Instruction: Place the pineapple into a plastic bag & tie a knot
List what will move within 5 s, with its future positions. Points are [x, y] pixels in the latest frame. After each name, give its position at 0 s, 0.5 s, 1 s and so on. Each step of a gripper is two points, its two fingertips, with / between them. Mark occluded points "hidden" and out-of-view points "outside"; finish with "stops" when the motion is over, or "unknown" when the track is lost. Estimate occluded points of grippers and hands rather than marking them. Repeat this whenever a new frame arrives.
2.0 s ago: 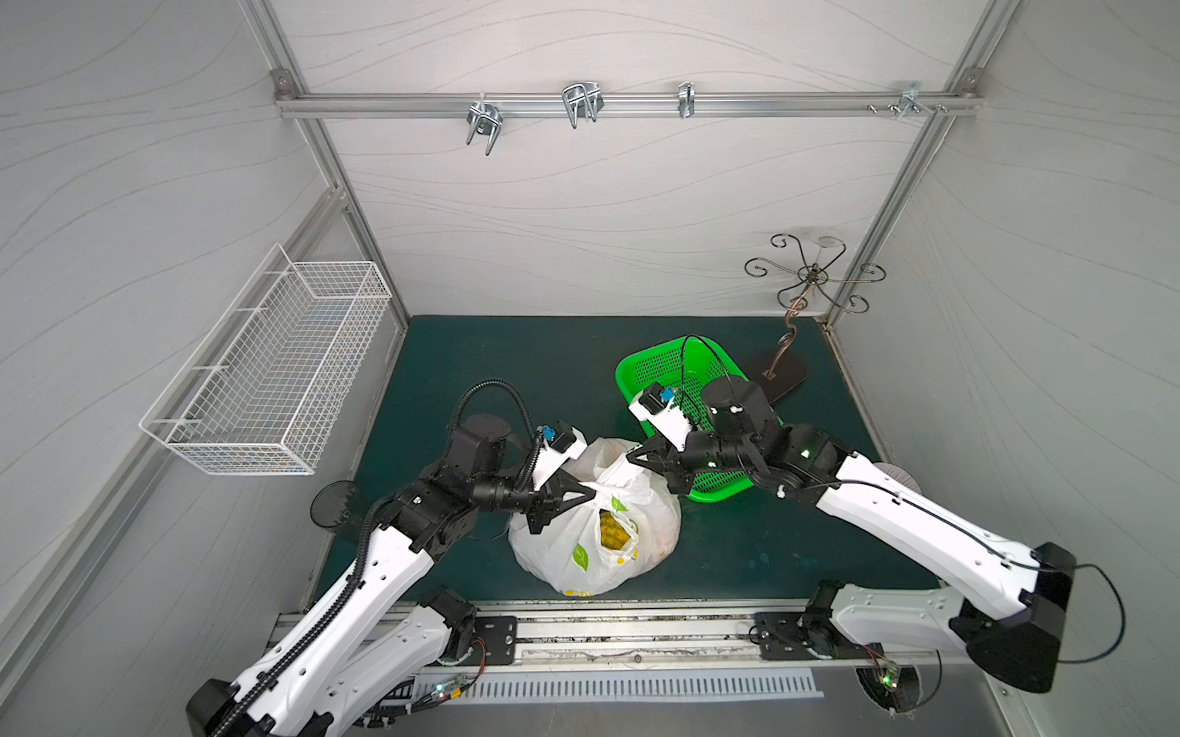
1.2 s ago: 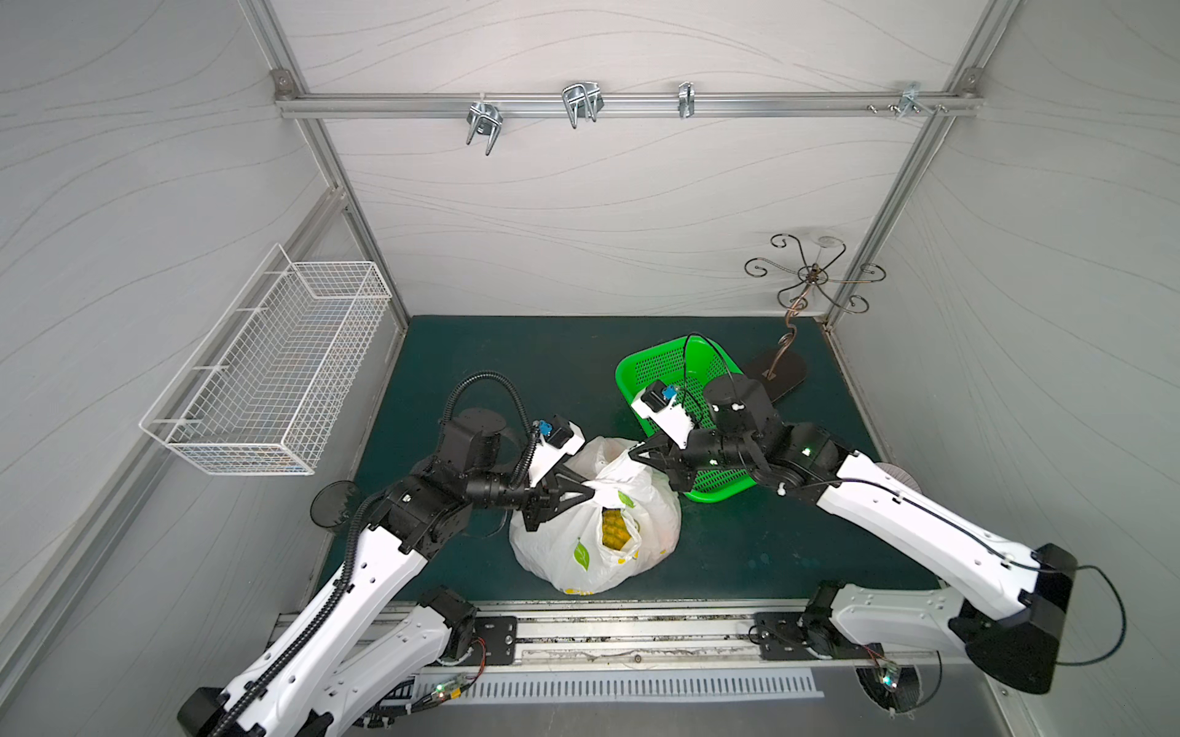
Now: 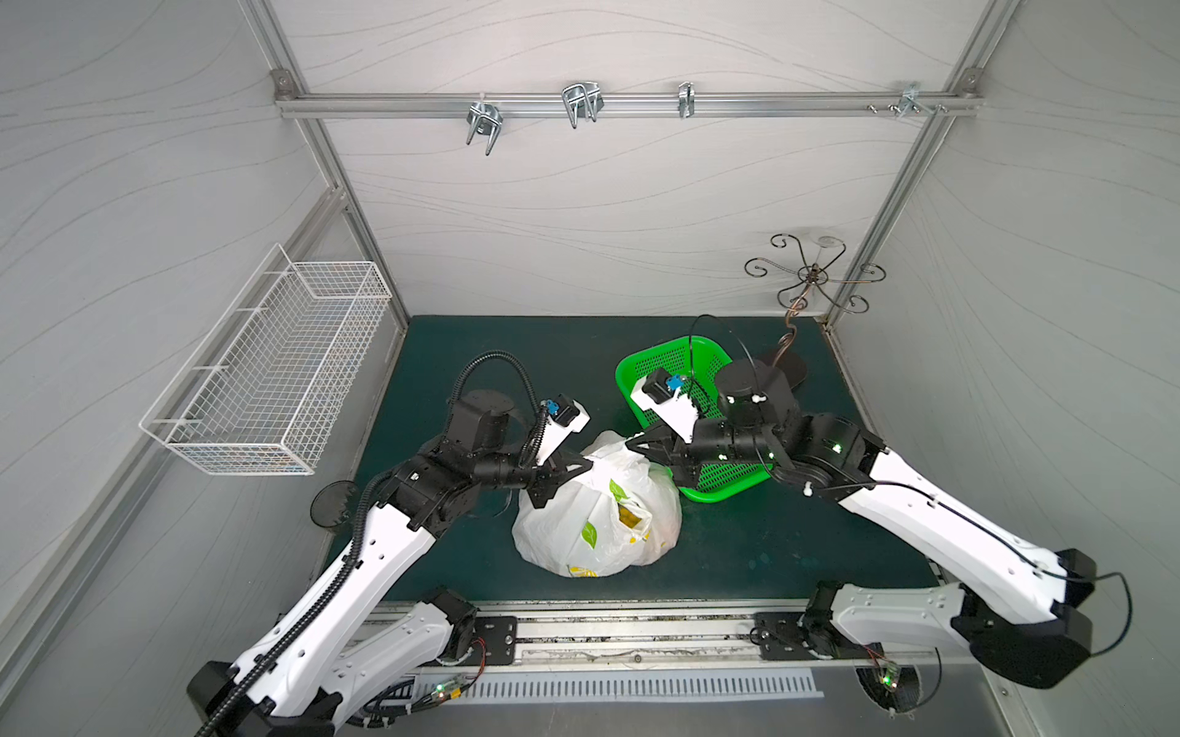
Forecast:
robot's left gripper: [591, 463]/[591, 463] [593, 457]/[593, 457] [589, 469]/[589, 469] [584, 485]/[589, 493] [570, 476]/[592, 508] [587, 476]/[599, 497] [596, 484]/[596, 485] stops
robot's right gripper: [626, 446]/[627, 446] [615, 510]/[615, 510] [601, 523]/[601, 523] [600, 514]/[601, 514] [596, 509]/[596, 509] [595, 509]/[595, 509] [595, 509]/[595, 509] [605, 510]/[619, 475] [637, 452]/[658, 462] [601, 464]/[622, 509] [589, 460]/[604, 505]

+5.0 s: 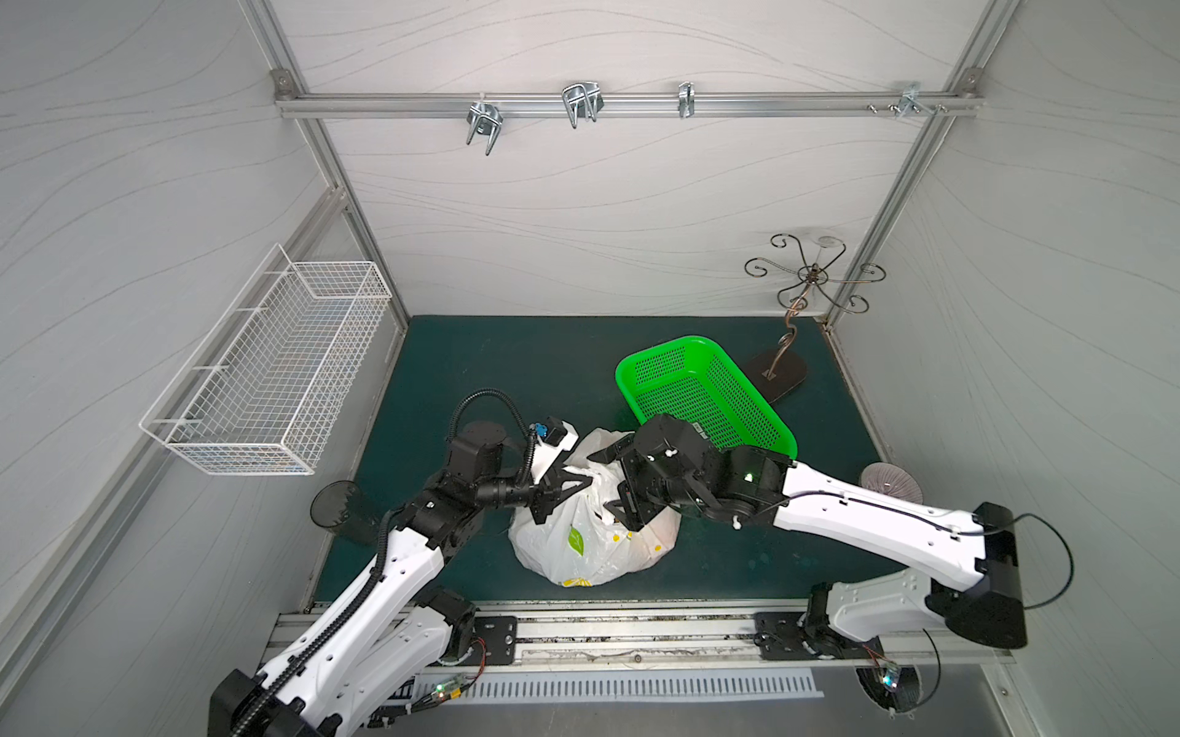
white plastic bag: [594, 512] [594, 512] [594, 510] [597, 508] [599, 505] [609, 499] [618, 507] [625, 511] stops
robot's left gripper: [591, 479]/[591, 479] [591, 479]/[591, 479] [591, 479]/[591, 479] [588, 478]/[588, 478] [578, 482]/[578, 483] [546, 471]/[566, 503] [557, 452]/[579, 475] [588, 460]/[604, 486] [598, 454]/[613, 481] [607, 464]/[611, 470] [608, 473]/[608, 473]
robot's right gripper: [590, 460]/[605, 504] [583, 464]/[598, 506] [582, 457]/[593, 494] [585, 455]/[590, 473] [578, 462]/[578, 462] [604, 438]/[604, 439] [603, 456]/[603, 456] [611, 462]/[612, 462] [609, 461]/[609, 461] [609, 462]/[610, 461] [605, 451]/[615, 451]

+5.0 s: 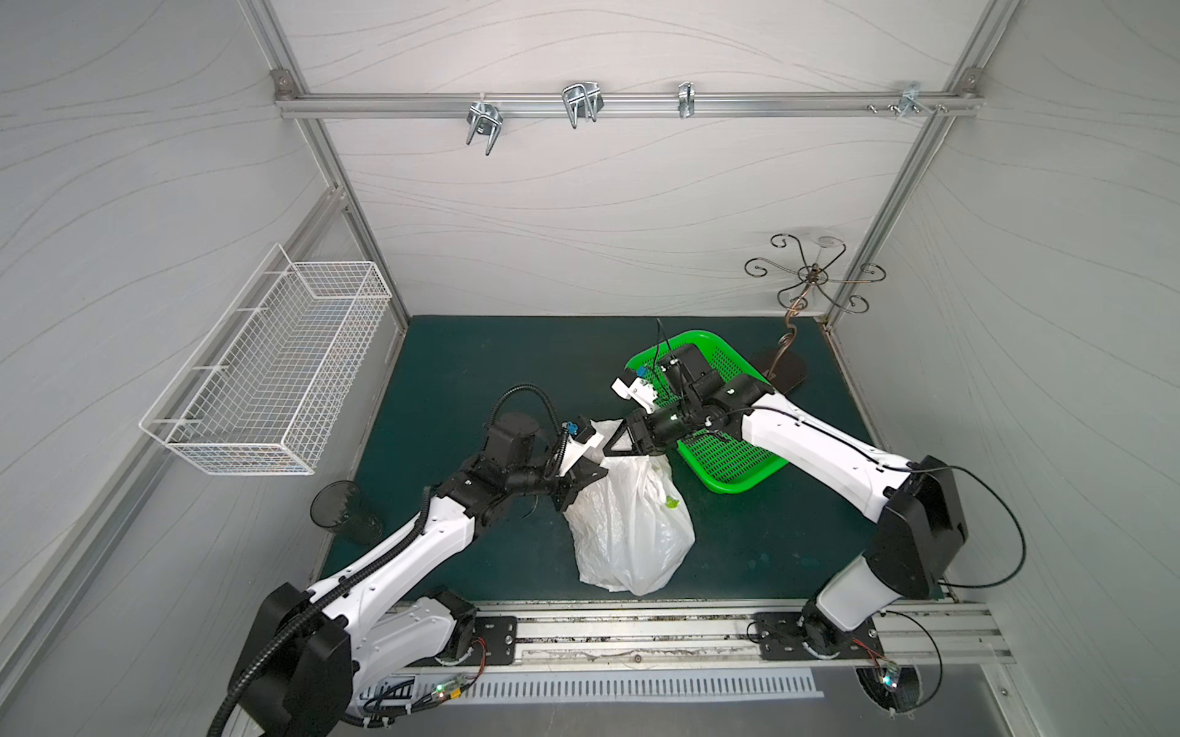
robot's right gripper: [605, 452]/[615, 452] [601, 440]/[611, 443] [598, 441]/[601, 442] [590, 441]/[593, 443] [591, 445]/[591, 446] [596, 446]/[596, 446] [595, 448]/[595, 448] [593, 452]/[593, 452] [591, 455]/[591, 455] [590, 440]/[598, 447] [636, 412]/[653, 415]

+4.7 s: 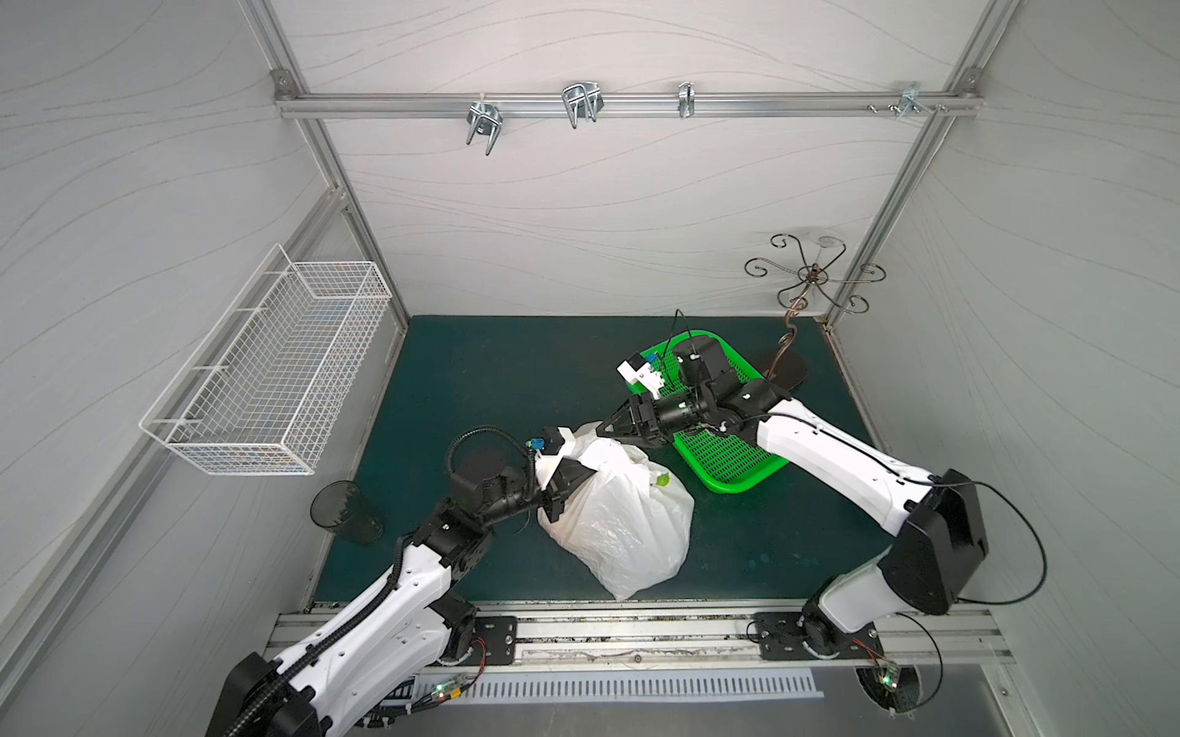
robot's left gripper: [597, 466]/[598, 467] [597, 466]/[597, 467] [598, 467]/[598, 468] [598, 468]/[598, 468] [588, 481]/[588, 481] [570, 483]/[570, 483] [559, 480]/[559, 480] [546, 470]/[546, 470] [538, 469]/[538, 469] [529, 473]/[530, 473] [528, 453]/[528, 453]
robot's right gripper: [598, 433]/[610, 438] [677, 442]/[690, 425] [656, 492]/[657, 467] [647, 480]/[647, 477] [655, 461]/[655, 461] [664, 454]/[664, 454] [682, 468]/[682, 468] [689, 468]/[689, 468] [694, 465]/[694, 464] [694, 464]/[694, 464] [689, 443]/[690, 443]

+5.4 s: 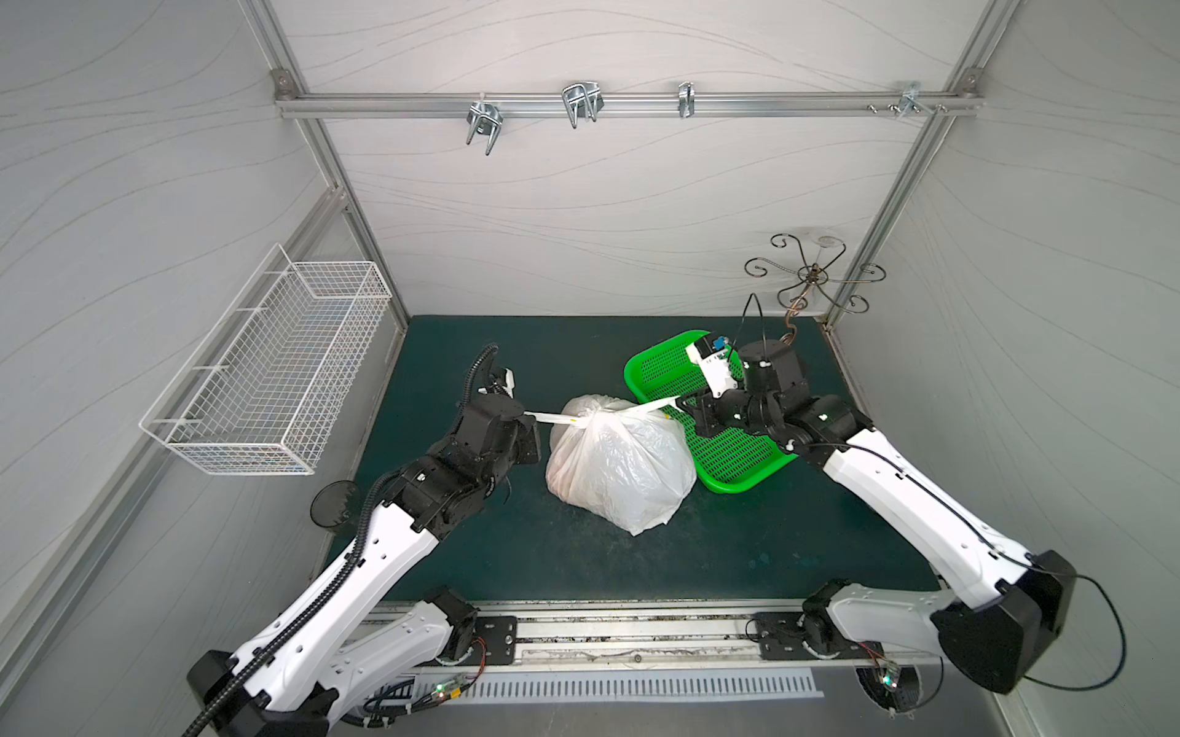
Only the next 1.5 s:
robot's left gripper: [519, 418]/[520, 418] [527, 437]/[527, 437] [498, 444]/[522, 441] [425, 411]/[478, 398]
robot's right gripper: [680, 400]/[680, 400] [687, 435]/[687, 435] [692, 422]/[715, 418] [768, 401]/[810, 405]

